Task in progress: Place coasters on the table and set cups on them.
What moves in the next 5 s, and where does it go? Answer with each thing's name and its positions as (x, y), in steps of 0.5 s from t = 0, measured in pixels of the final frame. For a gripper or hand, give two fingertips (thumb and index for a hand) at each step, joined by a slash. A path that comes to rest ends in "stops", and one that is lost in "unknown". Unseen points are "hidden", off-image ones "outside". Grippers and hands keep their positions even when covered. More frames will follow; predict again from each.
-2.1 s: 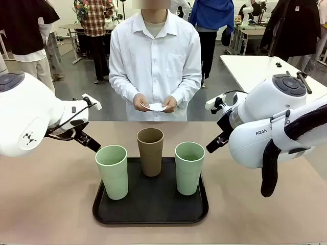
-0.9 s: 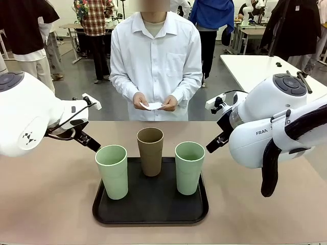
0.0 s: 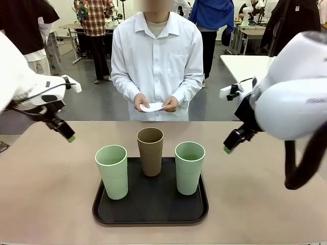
white scalloped coaster: (156, 107) (156, 107) (156, 107) (156, 107) (156, 107) (157, 106) (157, 106) (194, 117) (243, 135) (247, 140) (247, 141)
hand on the left: (149, 107)/(145, 111) (149, 107)/(145, 111) (148, 107)/(145, 111) (148, 107)/(145, 110) (148, 106)/(146, 110) (148, 106)/(148, 109) (148, 106)/(149, 109) (148, 105)/(151, 108) (147, 103)/(152, 107) (146, 103)/(151, 107) (142, 104)/(147, 108)
hand on the right: (163, 106)/(160, 110) (163, 106)/(160, 110) (163, 106)/(161, 110) (163, 106)/(161, 110) (163, 106)/(161, 110) (163, 105)/(161, 109) (163, 105)/(161, 109) (199, 112)/(198, 115) (241, 128)/(247, 129) (235, 128)/(242, 130) (201, 120)/(205, 122)
robot's left gripper: (73, 140)/(56, 127) (55, 146)/(38, 134) (65, 136)/(49, 132) (58, 110)/(54, 127) (30, 139)/(25, 159) (7, 134)/(4, 155) stops
robot's right gripper: (245, 139)/(226, 150) (266, 158)/(244, 169) (259, 150)/(240, 150) (270, 148)/(266, 127) (277, 176)/(274, 155) (303, 177)/(302, 154) (306, 179)/(305, 156) stops

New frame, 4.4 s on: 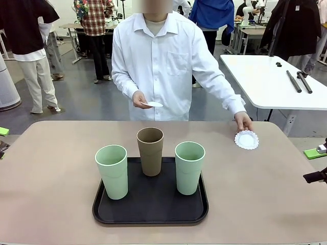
stack of white coasters: (152, 104) (148, 105) (144, 106) (142, 107) (144, 107) (150, 105) stops
hand on the left: (147, 103)/(152, 107) (143, 104)/(148, 108) (139, 105)/(143, 109) (136, 106)/(140, 109) (138, 106)/(142, 109) (145, 104)/(148, 107) (147, 104)/(150, 107) stops
hand on the right: (242, 130)/(249, 132) (208, 121)/(212, 124) (175, 113)/(175, 116) (148, 106)/(146, 109) (150, 105)/(150, 109) (155, 104)/(154, 108) (157, 103)/(155, 107) stops
robot's right gripper: (306, 179)/(305, 156) (306, 179)/(305, 156) (306, 179)/(305, 156) (306, 179)/(305, 156) (308, 176)/(306, 155) (297, 130)/(294, 128) (256, 120)/(251, 129) (239, 140)/(237, 155) (239, 138)/(238, 154) (229, 122)/(228, 137) (214, 142)/(216, 157)

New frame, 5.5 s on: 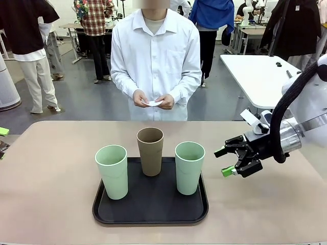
light green cup: (189, 167) (189, 167) (189, 167) (189, 167) (189, 167) (189, 167) (188, 167) (186, 168) (184, 168) (185, 166) (208, 135)
robot's right gripper: (215, 156)/(222, 173) (215, 157)/(222, 173) (207, 158)/(216, 176) (203, 157)/(211, 174) (196, 160)/(204, 177) (190, 162)/(199, 178) (187, 163)/(197, 180) (179, 166)/(189, 182) (174, 171)/(181, 183) (174, 172)/(178, 180) (199, 142)/(206, 153)

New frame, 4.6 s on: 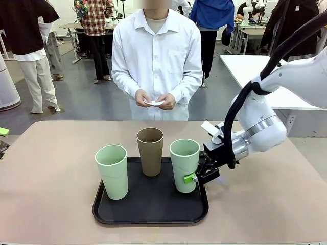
light green cup: (185, 165) (214, 128) (238, 97) (240, 97) (255, 99) (272, 89) (270, 88) (269, 88) (264, 96) (256, 111) (253, 118)
robot's right gripper: (175, 166)/(183, 180) (206, 133)/(213, 143) (223, 99)/(230, 109) (223, 100)/(230, 110) (247, 104)/(249, 112) (263, 90)/(263, 95) (261, 90)/(261, 94) (261, 90)/(261, 94) (249, 102)/(252, 109) (245, 114)/(248, 121) (244, 120)/(248, 127)

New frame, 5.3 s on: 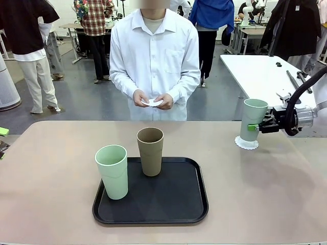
light green cup: (252, 119) (251, 121) (251, 123) (250, 125) stops
robot's right gripper: (244, 121)/(247, 128) (242, 122)/(246, 130) (242, 124)/(246, 131) (241, 126)/(245, 133) (242, 126)/(246, 134) (242, 128)/(247, 136) (243, 129)/(248, 137) (244, 131)/(249, 140) (247, 133)/(252, 142) (254, 133)/(260, 141) (278, 129)/(278, 133)

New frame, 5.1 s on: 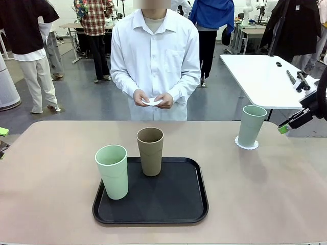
robot's right gripper: (283, 128)/(281, 131) (284, 114)/(272, 112) (278, 111)/(260, 108) (280, 110)/(262, 108) (280, 111)/(262, 108) (280, 111)/(262, 108) (289, 114)/(277, 100) (291, 128)/(297, 109) (295, 145)/(303, 126) (297, 150)/(304, 131) (296, 150)/(303, 131)

